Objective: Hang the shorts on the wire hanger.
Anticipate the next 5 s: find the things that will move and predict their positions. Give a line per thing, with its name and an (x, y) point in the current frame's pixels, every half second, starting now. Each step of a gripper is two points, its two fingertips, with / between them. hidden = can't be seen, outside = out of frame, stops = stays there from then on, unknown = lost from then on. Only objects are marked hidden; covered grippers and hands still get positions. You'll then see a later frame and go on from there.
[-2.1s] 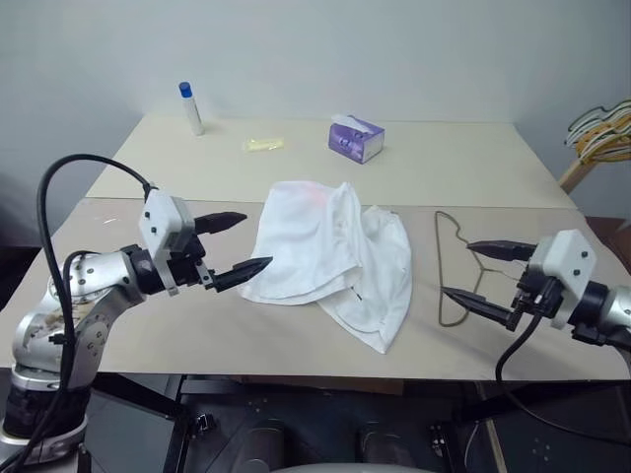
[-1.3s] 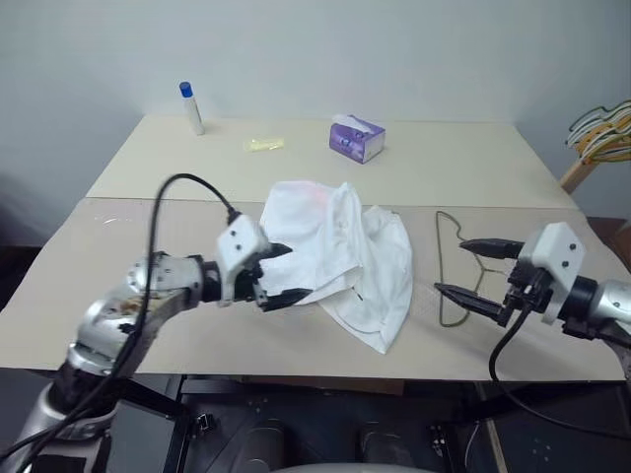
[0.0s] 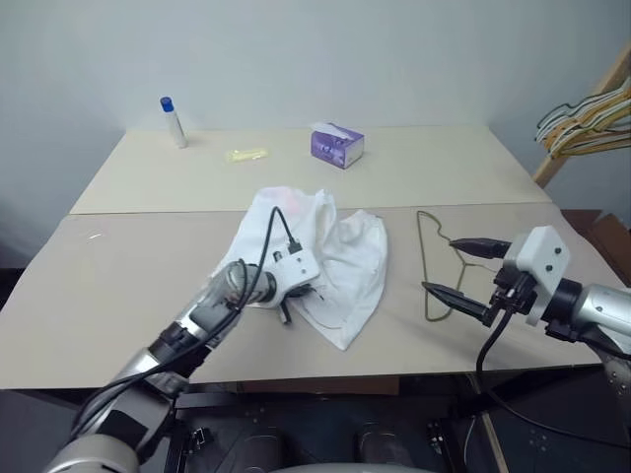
white shorts: (307, 261) (301, 256) (302, 256) (294, 257) (290, 258) (278, 253) (273, 252) (269, 255) (278, 262) (299, 253) (301, 71)
left gripper: (312, 286)/(314, 289) (240, 257)/(244, 268) (285, 243)/(294, 288) (353, 286)/(365, 322) (344, 329)/(349, 338) (318, 318)/(320, 322) (263, 295)/(264, 301) (236, 292)/(235, 298) (232, 293)/(231, 299) (229, 246)/(228, 252) (205, 0)/(208, 0)
right gripper: (449, 243)/(421, 283) (445, 243)/(418, 283) (437, 241)/(412, 283) (430, 241)/(406, 282) (428, 242)/(403, 285) (422, 236)/(397, 278) (384, 248)/(377, 288) (361, 244)/(362, 272) (373, 274)/(376, 279) (406, 258)/(408, 267) (406, 0)/(404, 0)

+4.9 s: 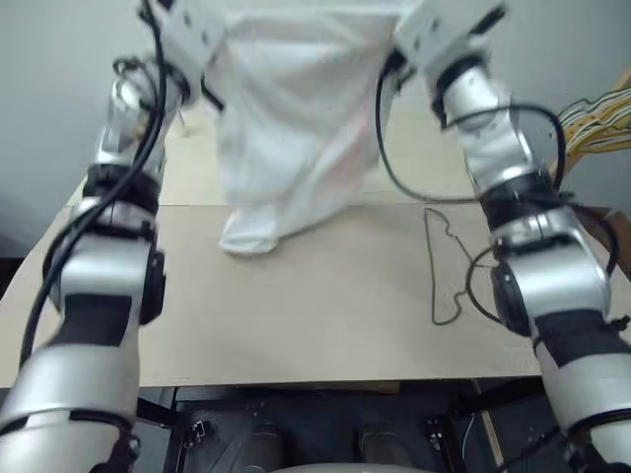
white shorts: (299, 120) (302, 133) (305, 210) (301, 265) (300, 299) (304, 304) (301, 304) (298, 306) (292, 309) (288, 311) (280, 313)
wire hanger: (453, 266) (441, 261) (425, 254) (433, 261) (440, 265) (447, 268) (445, 261) (443, 224) (419, 197) (359, 204) (359, 201)
left gripper: (223, 30)/(225, 35) (216, 103)/(218, 105) (231, 232)/(230, 236) (224, 336)/(223, 342) (219, 368)/(216, 389) (235, 279)/(235, 327) (322, 219)/(334, 262) (324, 216)/(337, 258) (321, 203)/(337, 243) (310, 208)/(320, 241) (313, 241)/(315, 257)
right gripper: (396, 34)/(394, 40) (397, 101)/(397, 104) (385, 227)/(388, 235) (387, 294)/(394, 303) (398, 326)/(406, 351) (428, 309)/(423, 343) (462, 294)/(443, 286) (466, 260)/(457, 260) (460, 220)/(459, 226) (419, 207)/(417, 214) (421, 200)/(418, 206)

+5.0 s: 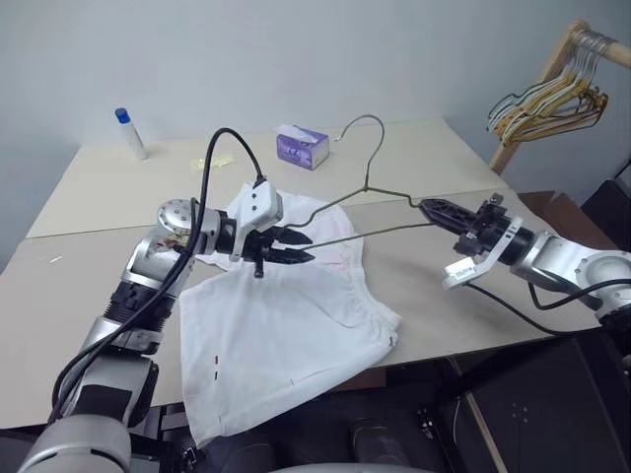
white shorts: (280, 313) (281, 313) (285, 311) (296, 305) (297, 305) (298, 305) (298, 305) (303, 303) (304, 301) (312, 299) (312, 298)
wire hanger: (359, 201) (353, 196) (330, 223) (350, 233) (376, 244) (401, 255) (468, 273) (453, 282) (433, 271) (437, 271) (427, 270)
left gripper: (313, 241)/(315, 257) (309, 239)/(311, 246) (280, 242)/(280, 249) (295, 251)/(296, 258) (285, 230)/(288, 254) (275, 208)/(280, 249) (282, 230)/(290, 277) (278, 225)/(288, 271) stops
right gripper: (421, 200)/(418, 206) (417, 199)/(415, 206) (421, 200)/(404, 251) (392, 226)/(386, 269) (409, 257)/(405, 283) (426, 288)/(423, 298) (464, 325)/(463, 329) (455, 336)/(454, 340) (439, 321)/(438, 325) (447, 322)/(446, 326) (440, 318)/(439, 322)

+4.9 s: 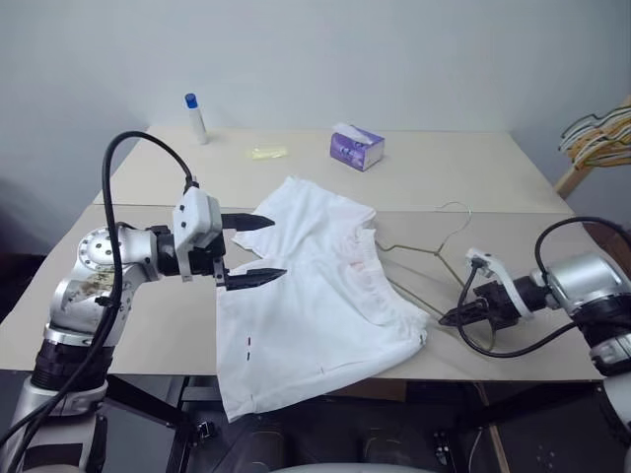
white shorts: (312, 299) (312, 298) (311, 299) (307, 297) (301, 301) (298, 306) (295, 311) (292, 315) (289, 315) (289, 314) (296, 313)
wire hanger: (428, 270) (424, 270) (402, 253) (381, 237) (359, 233) (354, 237) (349, 241) (342, 229) (336, 220) (335, 215) (329, 226)
left gripper: (275, 223)/(287, 271) (275, 228)/(287, 276) (275, 227)/(288, 275) (270, 194)/(282, 245) (265, 165)/(276, 218) (278, 210)/(285, 239) (290, 252)/(293, 258) (283, 253)/(286, 259) (279, 250)/(282, 255) (279, 248)/(282, 253) (271, 254)/(274, 258)
right gripper: (440, 318)/(439, 322) (440, 317)/(439, 322) (414, 298)/(413, 303) (409, 271)/(408, 276) (398, 257)/(397, 261) (393, 263)/(391, 268) (388, 269)/(386, 274) (433, 229)/(416, 264) (443, 256)/(418, 288) (385, 277)/(372, 290) (379, 279)/(377, 282)

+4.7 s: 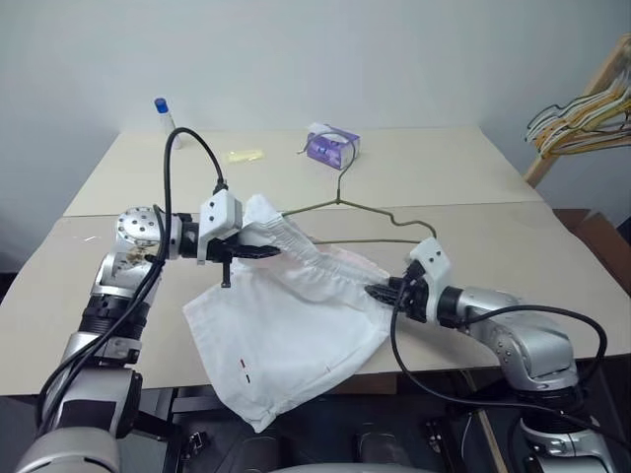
white shorts: (289, 314) (301, 313) (316, 308) (335, 294) (339, 293) (349, 299) (353, 299) (363, 299) (415, 290) (520, 271) (576, 279)
wire hanger: (335, 214) (324, 234) (319, 246) (337, 223) (340, 217) (345, 217) (353, 219) (376, 222) (445, 231) hidden hidden
left gripper: (279, 247)/(282, 252) (266, 258)/(269, 262) (260, 263)/(263, 267) (280, 246)/(283, 250) (283, 245)/(286, 249) (286, 242)/(289, 247) (292, 239)/(295, 246) (294, 206)/(301, 230) (296, 120)/(317, 166) (329, 112)/(352, 153) (341, 113)/(364, 156)
right gripper: (367, 285)/(364, 289) (388, 274)/(385, 278) (401, 268)/(399, 272) (384, 278)/(381, 282) (402, 260)/(385, 286) (425, 216)/(414, 251) (402, 240)/(392, 260) (410, 266)/(407, 272) (451, 289)/(448, 294) outside outside

